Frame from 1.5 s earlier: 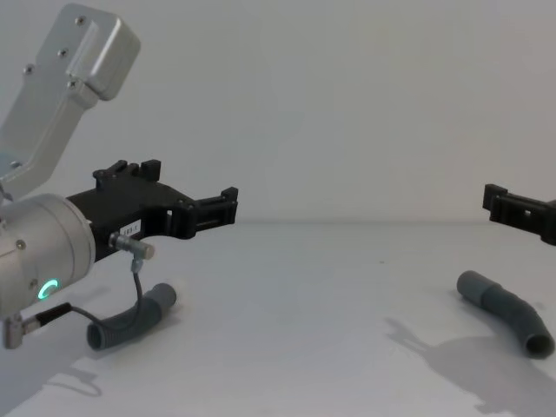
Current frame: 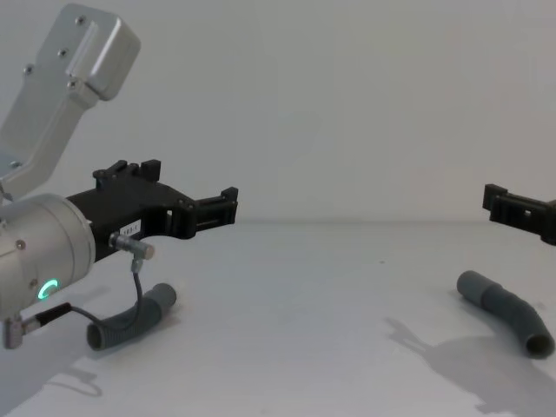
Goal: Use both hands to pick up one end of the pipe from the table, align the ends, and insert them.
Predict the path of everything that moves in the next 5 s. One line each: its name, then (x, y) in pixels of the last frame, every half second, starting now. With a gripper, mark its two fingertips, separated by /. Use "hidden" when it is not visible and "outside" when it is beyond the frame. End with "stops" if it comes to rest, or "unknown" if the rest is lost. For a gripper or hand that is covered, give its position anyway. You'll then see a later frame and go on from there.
robot's left gripper: (162, 165)/(234, 194) (162, 178)/(234, 204) (150, 217)/(225, 238) (111, 264)/(192, 275) (84, 276)/(168, 283) (83, 280)/(164, 290) (84, 293)/(161, 309) (98, 272)/(172, 291) (107, 275)/(179, 291) (108, 282)/(179, 298) (117, 279)/(185, 298)

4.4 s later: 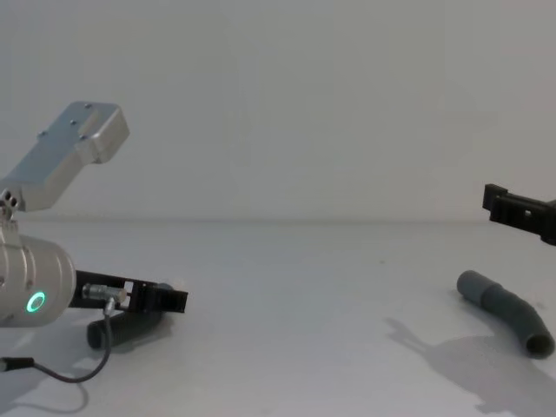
robot's left gripper: (107, 283)/(179, 298) (115, 279)/(183, 298) (117, 285)/(186, 301) (117, 290)/(185, 304) (121, 290)/(189, 305) (124, 291)/(188, 305) (139, 294)/(173, 302) (144, 295)/(167, 300) stops
robot's right gripper: (483, 191)/outside (483, 191)/outside (483, 191)/outside (483, 191)/outside (483, 191)/outside (483, 191)/outside (483, 191)/outside (483, 191)/outside (483, 191)/outside (464, 205)/(543, 185) (467, 230)/(545, 210)

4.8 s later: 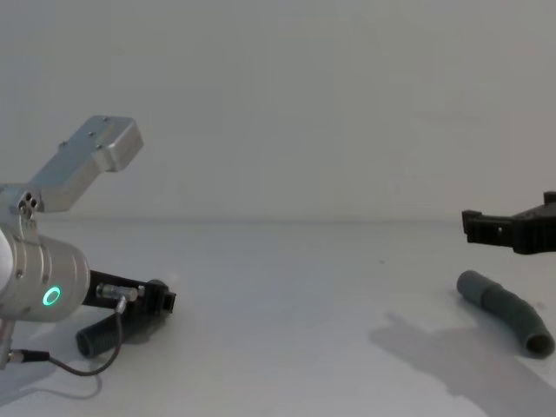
robot's right gripper: (462, 218)/(541, 197) (475, 247)/(552, 229) (481, 270)/outside (476, 285)/(553, 269) (469, 299)/(546, 285) (467, 303)/(544, 290) (469, 306)/(546, 294) (480, 305)/(534, 297) (499, 303)/(519, 300) stops

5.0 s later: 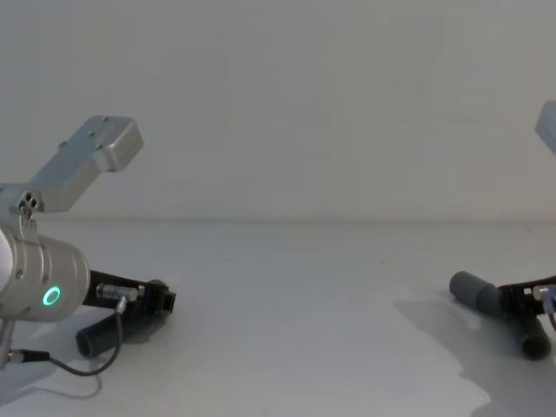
gray hose with white connector: (129, 319) (129, 319) (129, 319) (129, 319) (129, 319) (129, 319) (131, 312) (140, 284) (155, 251) (167, 218) (177, 183)
gray hose with open socket: (505, 311) (503, 311) (503, 311) (503, 311) (502, 311) (500, 313) (497, 314) (482, 288) (463, 258) (444, 241) (426, 237)
robot's left gripper: (144, 295)/(167, 300) (144, 295)/(167, 300) (144, 295)/(167, 300) (144, 295)/(167, 300) (144, 295)/(167, 300) (144, 295)/(167, 300) (144, 292)/(167, 298) (160, 263)/(180, 273) (181, 232)/(198, 245) (200, 200)/(213, 215) (217, 163)/(225, 178)
robot's right gripper: (503, 302)/(515, 300) (489, 304)/(526, 299) (472, 307)/(544, 296) (468, 316)/(546, 307) (467, 322)/(537, 316) (485, 323)/(518, 320) (492, 323)/(511, 321) (475, 296)/(492, 294) (458, 267)/(474, 264) (441, 254)/(454, 247) (427, 259)/(436, 249)

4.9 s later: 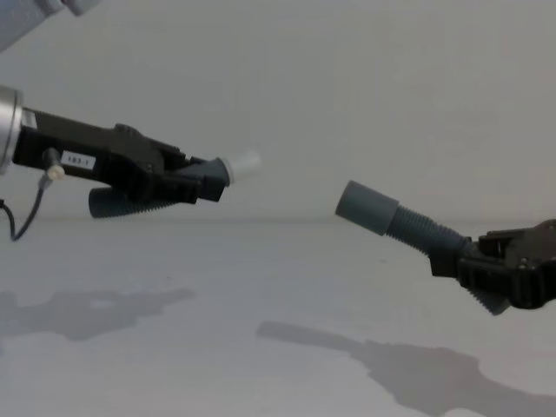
gray hose with white connector: (175, 187) (183, 168) (189, 153) (190, 152) (195, 149) (203, 145) (208, 145) (211, 144) stops
gray hose with open socket: (427, 239) (422, 228) (418, 215) (420, 197) (420, 181) (417, 171) (416, 153) (413, 138) (408, 138) (405, 142) (403, 145)
robot's left gripper: (213, 171)/(223, 186) (231, 142)/(235, 155) (237, 140)/(237, 151) (236, 142)/(235, 151) (242, 140)/(239, 148) (250, 139)/(247, 146) (253, 139)/(250, 147) (256, 138)/(253, 145) stops
robot's right gripper: (430, 258)/(440, 249) (424, 253)/(431, 241) (423, 235)/(431, 224) (425, 217)/(433, 206) (427, 203)/(435, 191) (424, 191)/(434, 179) (419, 175)/(429, 160) (417, 157)/(427, 140) (412, 159)/(422, 141) (407, 163)/(418, 145) (405, 164)/(415, 146)

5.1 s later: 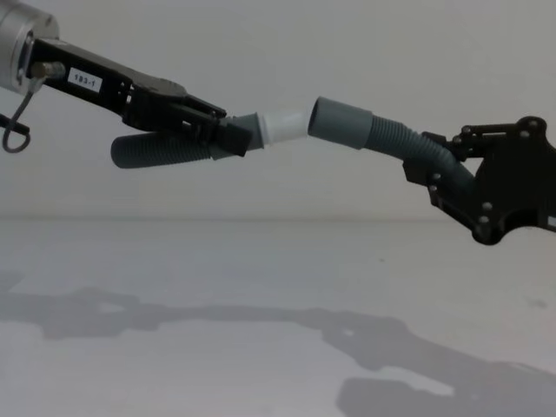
gray hose with open socket: (402, 146) (399, 148) (399, 151) (399, 154) (397, 159) (397, 159) (396, 158) (396, 157) (393, 157) stops
robot's left gripper: (254, 136)/(251, 143) (252, 138)/(249, 145) (251, 139)/(247, 146) (250, 142)/(245, 149) (250, 144)/(245, 150) (252, 145)/(248, 152) (255, 148)/(251, 155) (259, 145)/(255, 151) (263, 140)/(259, 146) (261, 143)/(256, 148) (260, 144)/(255, 149)
robot's right gripper: (404, 164)/(414, 146) (401, 167)/(412, 148) (401, 170)/(411, 151) (402, 173)/(411, 154) (401, 178)/(411, 160) (401, 181)/(410, 162) (401, 178)/(411, 159) (400, 176)/(409, 157) (395, 177)/(405, 157) stops

